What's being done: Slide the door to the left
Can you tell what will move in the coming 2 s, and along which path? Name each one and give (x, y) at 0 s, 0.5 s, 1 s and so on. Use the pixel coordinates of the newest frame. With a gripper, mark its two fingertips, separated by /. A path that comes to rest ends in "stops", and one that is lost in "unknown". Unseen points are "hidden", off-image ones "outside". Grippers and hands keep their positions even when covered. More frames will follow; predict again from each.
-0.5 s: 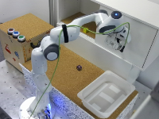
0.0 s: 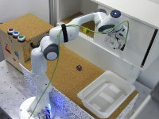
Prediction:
white sliding cabinet door: (121, 36) (112, 31) (103, 27) (94, 22) (86, 19)
gripper: (119, 39)/(116, 38) (113, 36)/(110, 35) (102, 30)/(99, 29) (91, 25)/(88, 24) (83, 21)/(81, 20)

